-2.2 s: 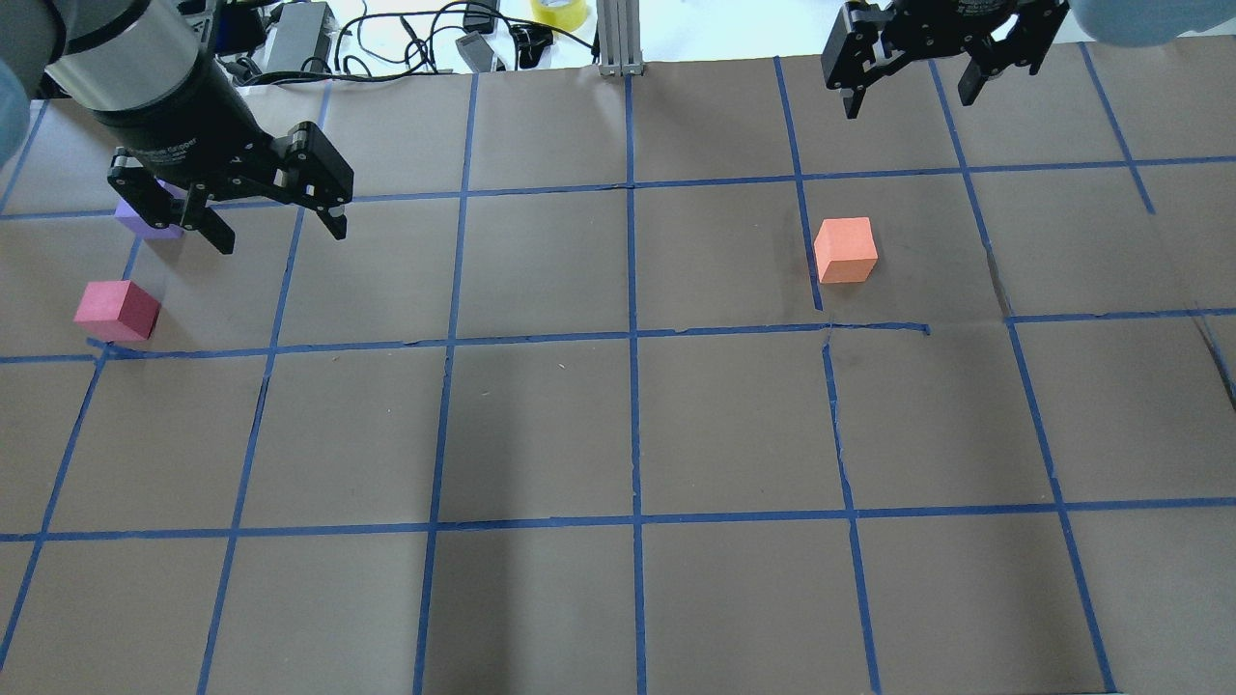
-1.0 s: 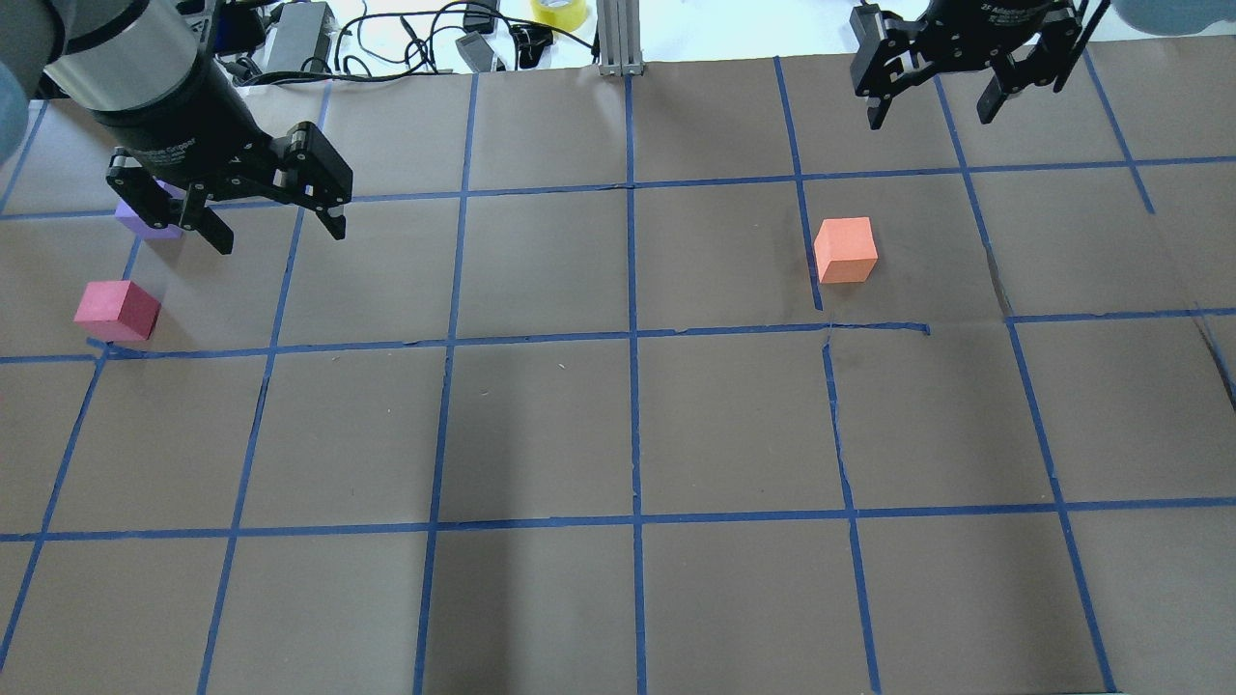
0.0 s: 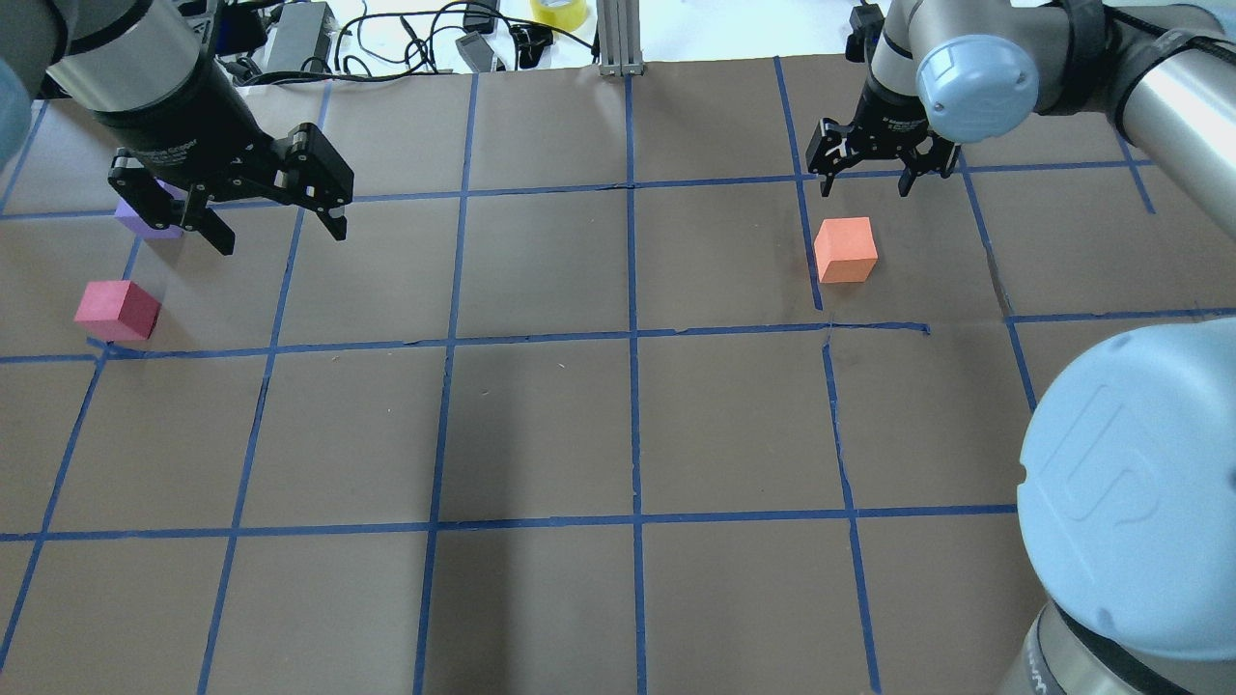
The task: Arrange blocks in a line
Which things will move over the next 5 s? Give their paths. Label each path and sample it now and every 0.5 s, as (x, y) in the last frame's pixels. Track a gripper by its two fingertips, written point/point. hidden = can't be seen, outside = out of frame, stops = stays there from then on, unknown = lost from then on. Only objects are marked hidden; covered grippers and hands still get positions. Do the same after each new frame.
orange block: (844, 249) (842, 249) (840, 249) (796, 234) (681, 238) (597, 266) (604, 272) stops
robot's left gripper: (237, 247)/(339, 232) (237, 246)/(340, 232) (237, 246)/(340, 231) (237, 246)/(339, 231) (236, 247)/(338, 232) (236, 247)/(338, 233) (236, 247)/(338, 233) (235, 247)/(338, 233) (234, 248)/(337, 234) (259, 225)/(356, 211) (385, 207)/(466, 195)
robot's right gripper: (830, 193)/(901, 193) (813, 249)/(880, 249) (814, 250)/(870, 249) (779, 228)/(819, 229) (632, 241)/(673, 245) (579, 261)/(617, 264) (594, 268)/(632, 270) (594, 274)/(632, 275) (576, 262)/(639, 266) (628, 196)/(700, 198) (781, 132)/(866, 134)

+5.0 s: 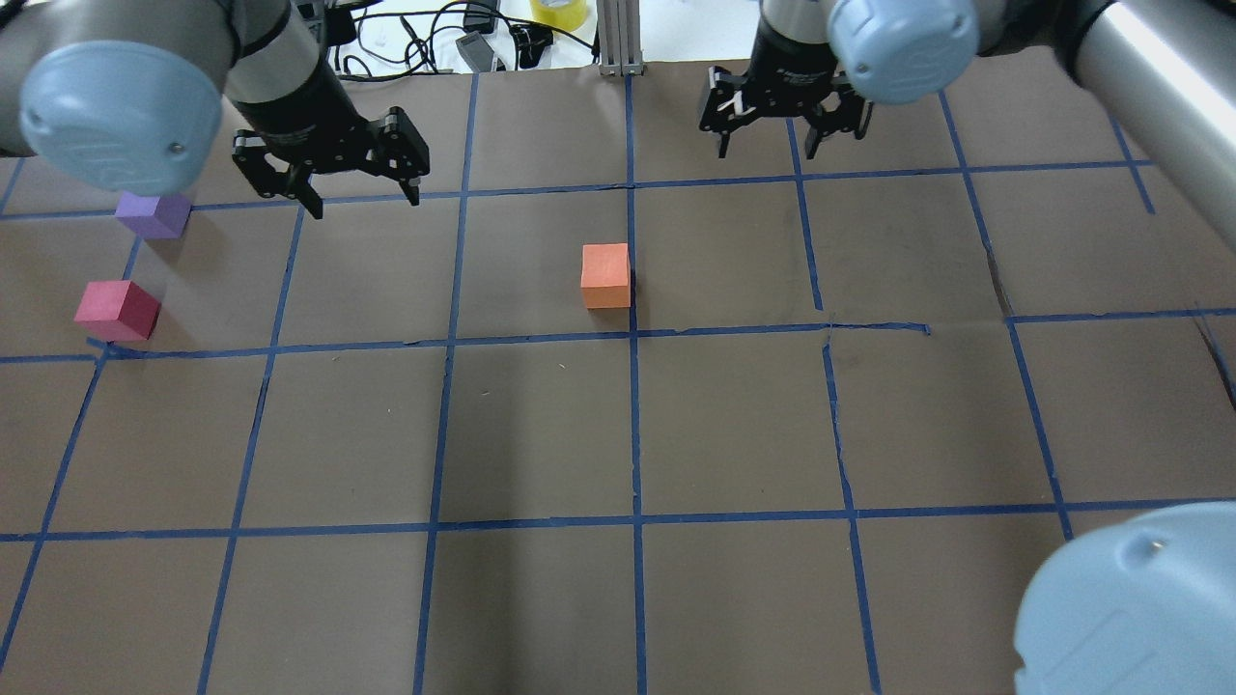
orange block: (605, 276) (605, 276) (605, 276) (605, 276) (603, 274) (546, 249) (387, 213) (235, 202) (114, 197) (112, 213) (110, 230)
robot's left gripper: (387, 207)/(469, 195) (499, 232)/(570, 222) (559, 259)/(626, 253) (571, 277)/(635, 277) (584, 280)/(626, 280) (543, 251)/(579, 248) (370, 214)/(406, 205) (200, 189)/(239, 183) (88, 198)/(128, 195) (77, 217)/(115, 214) (100, 235)/(135, 234)
robot's right gripper: (782, 131)/(868, 134) (851, 109)/(950, 105) (885, 112)/(987, 103) (886, 120)/(989, 111) (885, 124)/(987, 115) stops

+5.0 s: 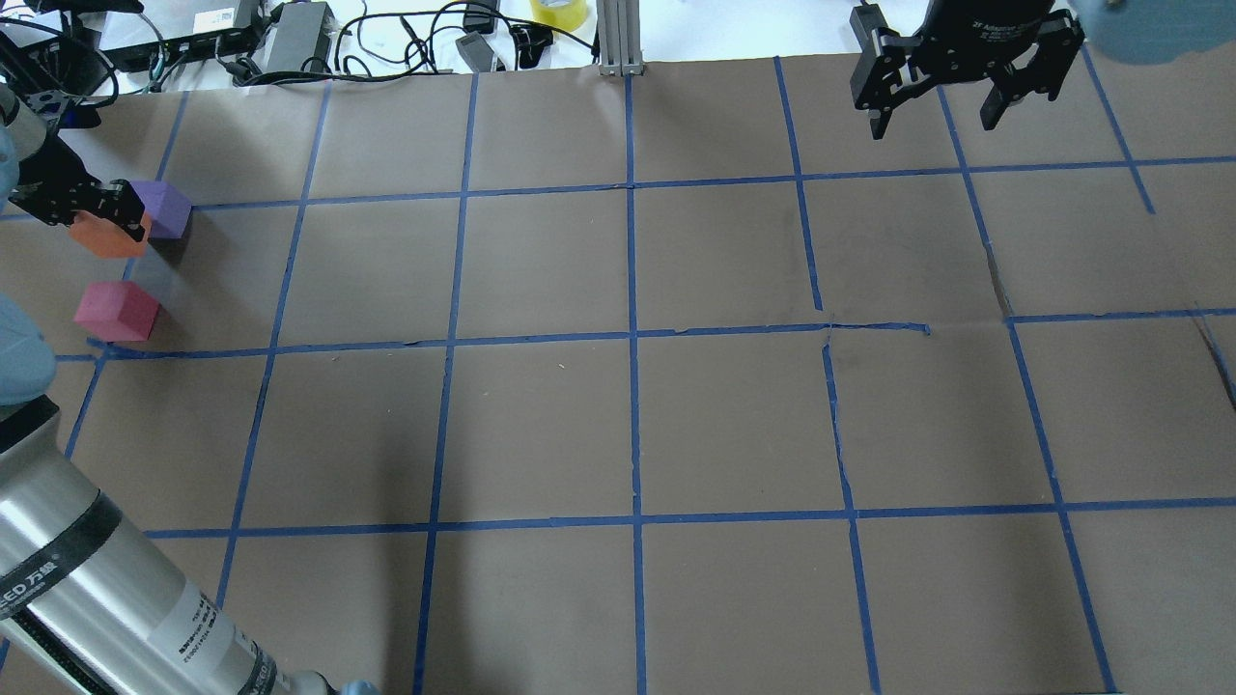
orange block: (110, 230) (114, 234) (119, 238) (126, 245) (135, 252) stops
robot's left gripper: (100, 235)/(136, 234) (101, 235)/(136, 235) (103, 239)/(138, 240) (124, 256)/(157, 257) (130, 263)/(165, 264) (92, 247)/(154, 249) (37, 233)/(107, 235) (51, 270)/(134, 262) (190, 237)/(284, 216) (310, 237)/(412, 218) (326, 239)/(429, 220)
robot's right gripper: (882, 130)/(983, 121) (880, 130)/(982, 122) (879, 131)/(980, 123) (879, 132)/(980, 123) (873, 131)/(973, 124) (866, 128)/(967, 125) (864, 132)/(964, 129) stops

